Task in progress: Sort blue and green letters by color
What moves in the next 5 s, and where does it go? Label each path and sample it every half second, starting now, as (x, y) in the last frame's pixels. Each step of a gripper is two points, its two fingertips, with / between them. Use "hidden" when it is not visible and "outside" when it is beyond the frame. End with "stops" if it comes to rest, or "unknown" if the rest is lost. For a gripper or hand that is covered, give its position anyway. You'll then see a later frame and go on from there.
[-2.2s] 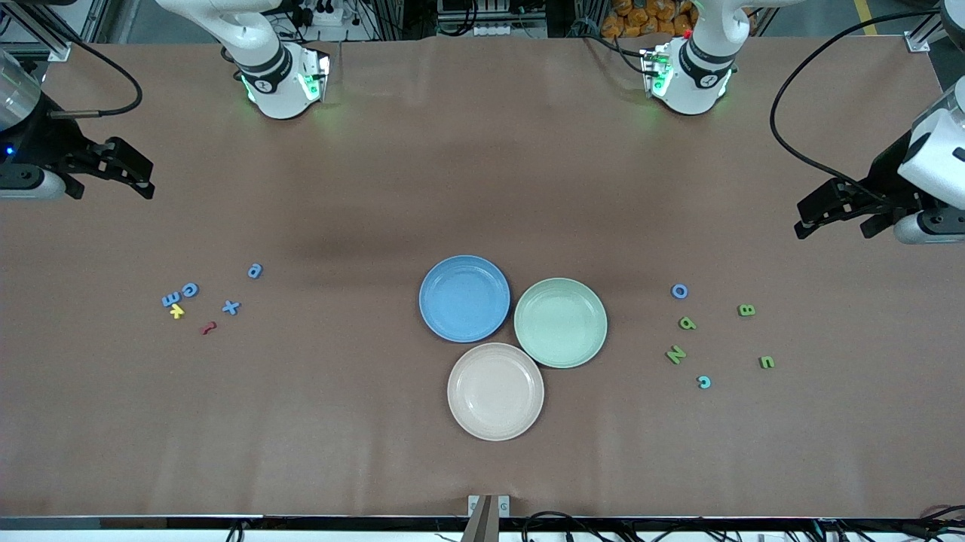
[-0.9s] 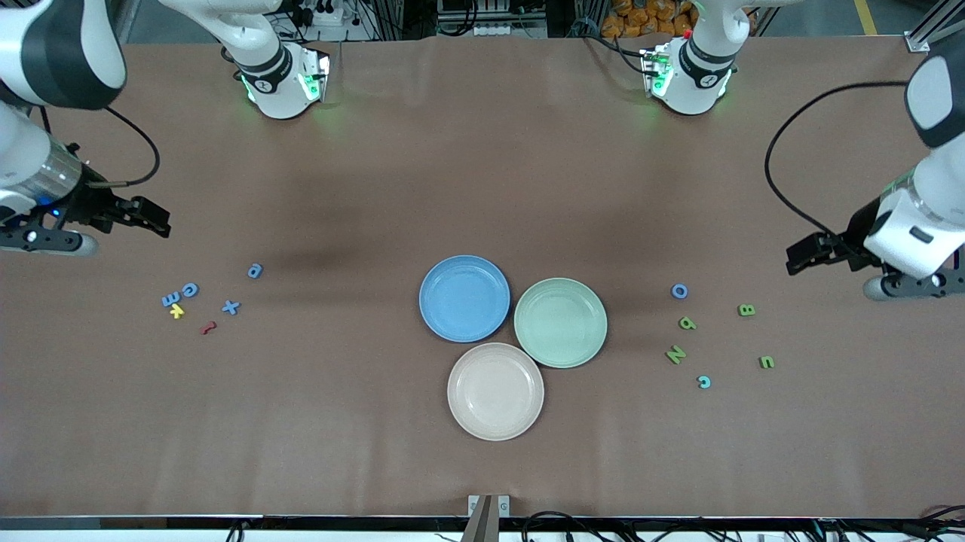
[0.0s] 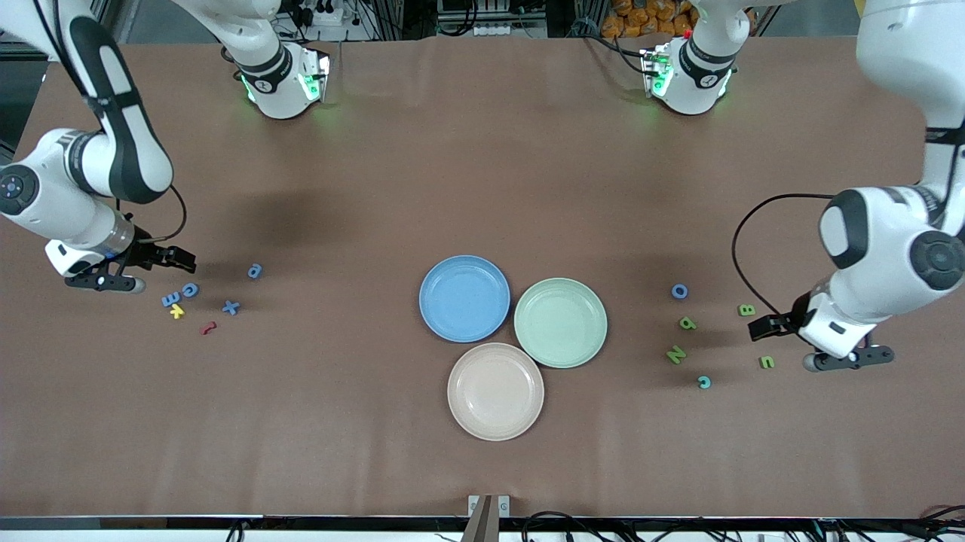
robot's left gripper: (753, 337)/(797, 332) (730, 335)/(769, 329) (720, 319)/(757, 314) (725, 316)/(763, 310) (732, 313)/(768, 307) (740, 312)/(756, 310) (743, 315)/(757, 313) (727, 320)/(742, 318) (648, 314)/(662, 309) (586, 313)/(599, 306) (565, 317)/(585, 303)
robot's right gripper: (152, 266)/(192, 269) (171, 274)/(208, 275) (181, 288)/(217, 286) (165, 298)/(203, 292) (163, 298)/(201, 295) (169, 296)/(206, 293) (170, 294)/(207, 292) (175, 295)/(201, 293) (184, 298)/(198, 297) (234, 307)/(247, 308) (320, 313)/(332, 317)

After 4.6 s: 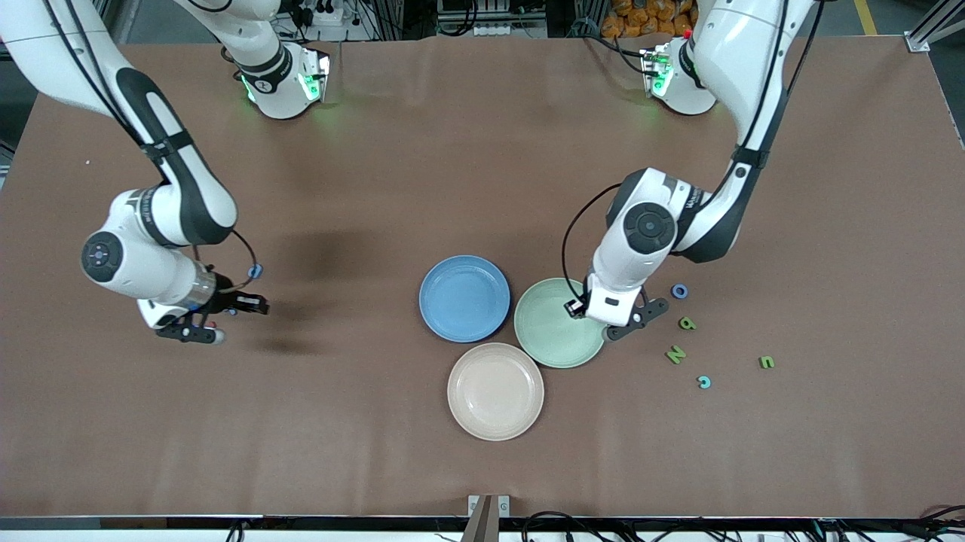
robot's left gripper: (578, 313)/(590, 306) (562, 319)/(588, 302) (582, 332)/(617, 311) (635, 343)/(671, 325) (669, 332)/(706, 318) (671, 332)/(708, 319) (665, 333)/(701, 321) (667, 331)/(697, 321) (674, 331)/(687, 326) (678, 335)/(688, 331) (658, 338)/(669, 334)
robot's right gripper: (253, 308)/(267, 310) (336, 313)/(348, 317) (403, 313)/(413, 320) (442, 293)/(458, 304) (378, 311)/(405, 327) (284, 323)/(315, 337) (214, 307)/(246, 326) (212, 302)/(240, 324) (215, 302)/(247, 315) stops

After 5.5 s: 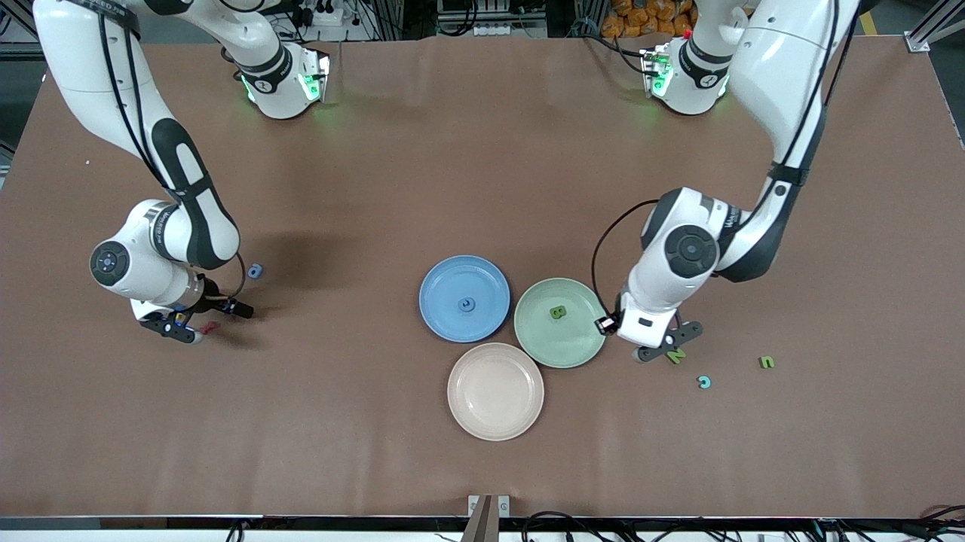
robot's left gripper: (608, 330)/(619, 325) (571, 325)/(583, 317) (588, 339)/(617, 316) (644, 352)/(672, 322) (668, 358)/(693, 327) (668, 365)/(692, 334) (663, 372)/(687, 342) (660, 375)/(681, 348) (665, 369)/(674, 359) stops
robot's right gripper: (217, 301)/(249, 313) (218, 302)/(247, 313) (227, 305)/(239, 309) (271, 302)/(282, 308) (347, 298)/(356, 307) (413, 295)/(421, 306) (445, 285)/(458, 301) (406, 287)/(431, 314) (334, 296)/(365, 316) (284, 275)/(319, 289) (258, 269)/(293, 279)

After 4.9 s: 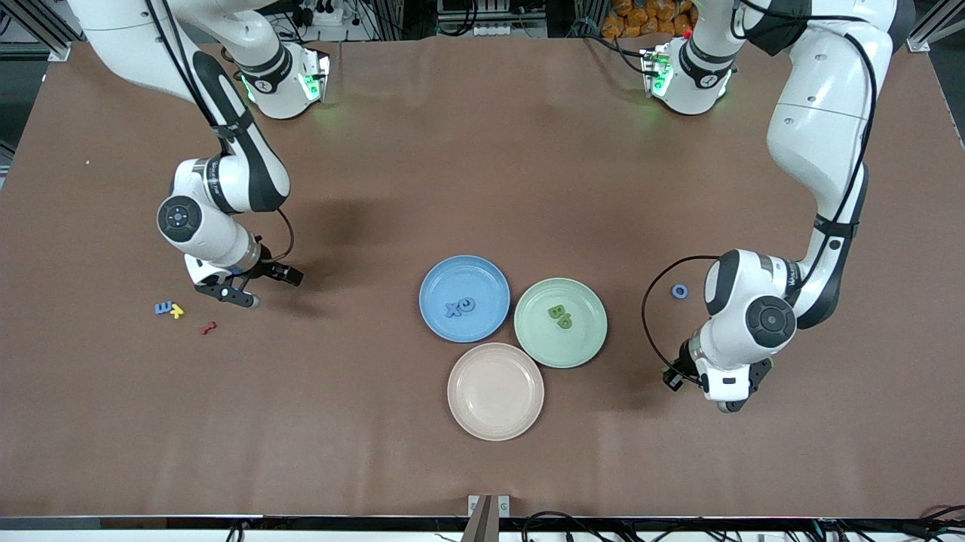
robot's left gripper: (667, 376)/(675, 366) (623, 360)/(633, 350) (567, 337)/(576, 326) (558, 333)/(583, 310) (597, 341)/(631, 317) (647, 349)/(685, 331) (720, 354)/(761, 344) (744, 362)/(785, 355) (755, 361)/(794, 357) (751, 362)/(789, 359) (755, 363)/(781, 361)
robot's right gripper: (261, 270)/(295, 281) (244, 270)/(279, 279) (226, 265)/(259, 277) (231, 263)/(263, 275) (233, 262)/(265, 274) (242, 265)/(264, 273) (251, 268)/(260, 272) (287, 278)/(296, 282) (344, 288)/(352, 294) (417, 289)/(424, 297) (460, 291)/(472, 308)

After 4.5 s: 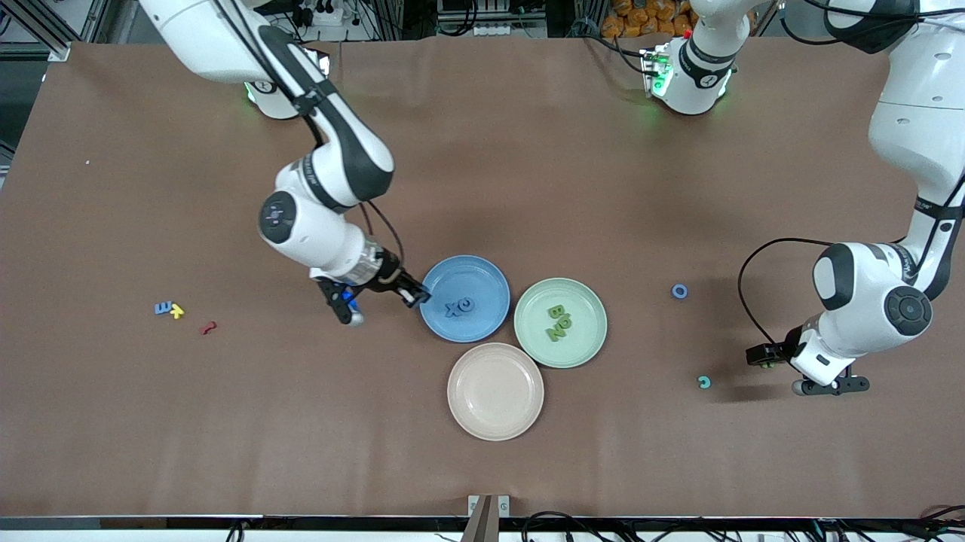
yellow letter K: (176, 312) (176, 312) (176, 312) (176, 312) hidden hidden hidden (179, 313) (195, 320) stops
green lowercase letter u: (766, 361) hidden hidden hidden hidden hidden hidden (585, 325) stops
robot's left gripper: (750, 362)/(789, 359) (756, 363)/(781, 362) (765, 365)/(776, 364) (744, 369)/(756, 368) (679, 362)/(690, 359) (608, 341)/(618, 336) (573, 326)/(586, 319) (600, 341)/(636, 323) (666, 352)/(705, 338) (721, 339)/(765, 330) (755, 302)/(803, 294)
robot's right gripper: (420, 289)/(427, 297) (460, 291)/(472, 308) (416, 293)/(441, 320) (334, 312)/(364, 334) (261, 318)/(296, 333) (199, 319)/(235, 326) (165, 309)/(201, 311) (162, 305)/(196, 305) (191, 311)/(224, 311) (169, 306)/(201, 304) (149, 305)/(183, 299)

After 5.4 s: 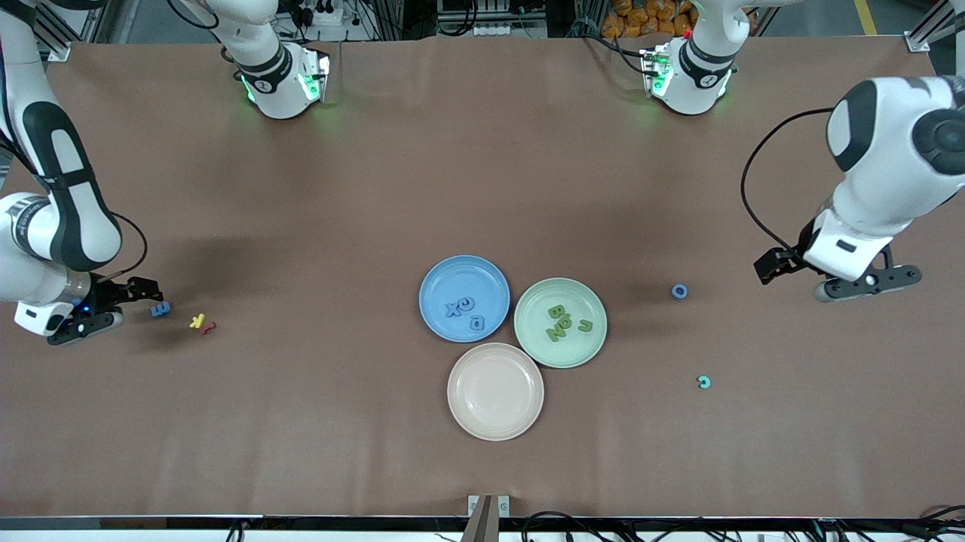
blue letter E: (160, 310) (160, 310) (160, 310) (160, 310) (160, 310) (156, 310) (184, 315) hidden hidden hidden (452, 295)
robot's left gripper: (764, 280)/(815, 270) (789, 256)/(844, 246) (805, 245)/(864, 237) (813, 248)/(871, 239) (811, 244)/(869, 236) (807, 244)/(864, 235) (807, 237)/(866, 229) stops
robot's right gripper: (122, 311)/(159, 297) (132, 318)/(169, 302) (140, 318)/(176, 303) (143, 316)/(179, 301) (147, 315)/(178, 302) (151, 312)/(166, 306) (174, 316)/(190, 311) (247, 318)/(263, 317) (339, 310)/(356, 313) (419, 287)/(435, 294) (421, 275)/(457, 289)

